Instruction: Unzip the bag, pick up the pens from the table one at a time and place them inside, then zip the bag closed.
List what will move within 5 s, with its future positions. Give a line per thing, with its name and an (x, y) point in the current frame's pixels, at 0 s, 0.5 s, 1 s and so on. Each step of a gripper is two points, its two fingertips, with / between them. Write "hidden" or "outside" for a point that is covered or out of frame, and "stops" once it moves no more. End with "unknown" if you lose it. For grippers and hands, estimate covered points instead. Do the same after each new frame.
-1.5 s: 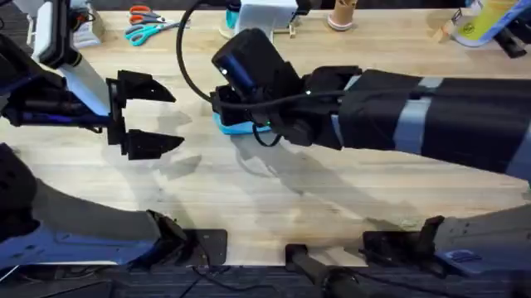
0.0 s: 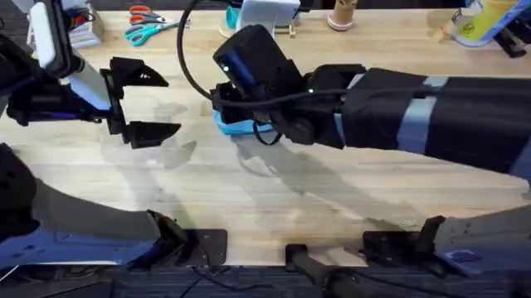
robot's left gripper: (169, 86)/(180, 122) (197, 84)/(201, 123) (206, 82)/(212, 116) (226, 92)/(230, 120) (241, 92)/(242, 122) (241, 100)/(242, 113) (241, 105)/(241, 107) stops
robot's right gripper: (225, 95)/(225, 95) (225, 95)/(225, 95) (225, 95)/(225, 95) (225, 96)/(225, 96) (225, 96)/(225, 96) (225, 96)/(225, 96) (226, 96)/(226, 96) (235, 88)/(235, 88) (242, 83)/(242, 83) (274, 70)/(275, 70) (301, 43)/(301, 43)

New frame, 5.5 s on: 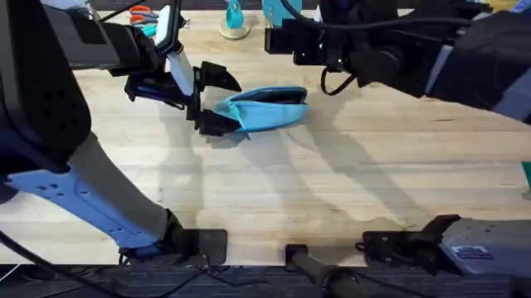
robot's left gripper: (241, 91)/(243, 121) (227, 97)/(231, 123) (210, 103)/(213, 130) (199, 100)/(200, 129) (197, 95)/(198, 126) stops
robot's right gripper: (281, 40)/(324, 42) (281, 40)/(324, 42) (254, 63)/(296, 59) (233, 81)/(275, 75) (229, 108)/(270, 102) (220, 118)/(260, 111) (212, 122)/(249, 115) (208, 115)/(245, 110) (203, 106)/(241, 105) (210, 107)/(235, 108) (216, 108)/(229, 108)

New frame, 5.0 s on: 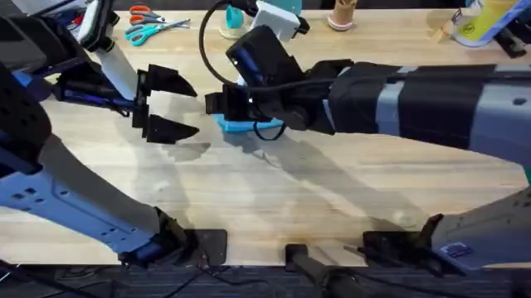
robot's left gripper: (197, 95)/(198, 126) (197, 95)/(198, 126) (197, 95)/(198, 126) (197, 95)/(198, 126) (200, 88)/(203, 119) (221, 87)/(220, 121) (234, 91)/(232, 117) (234, 103)/(234, 103) stops
robot's right gripper: (216, 108)/(229, 108) (224, 105)/(229, 106) (226, 105)/(226, 105) (223, 93)/(223, 93) (223, 92)/(223, 93) (223, 92)/(223, 92) (223, 92)/(223, 92) (223, 93)/(223, 93) (232, 93)/(232, 93) (256, 86)/(256, 86) (283, 78)/(283, 78)

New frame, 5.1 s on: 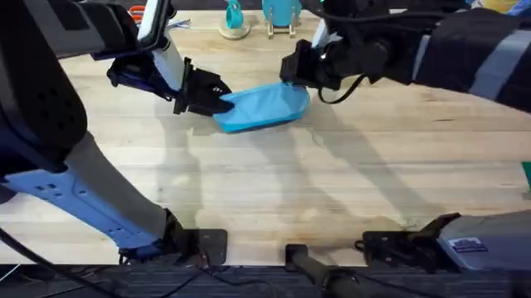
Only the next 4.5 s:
robot's left gripper: (234, 103)/(234, 103) (236, 103)/(236, 103) (237, 102)/(237, 102) (237, 103)/(237, 103) (237, 103)/(237, 103) (235, 104)/(235, 104) (236, 88)/(233, 122) (235, 81)/(232, 115) (225, 56)/(226, 96) (185, 62)/(206, 96)
robot's right gripper: (288, 78)/(289, 78) (312, 75)/(312, 75) (319, 78)/(319, 78) (319, 93)/(319, 93) (318, 86)/(321, 87) (327, 36)/(361, 54) (332, 39)/(367, 57) (332, 39)/(367, 57) (332, 30)/(367, 49) (323, 30)/(365, 36)

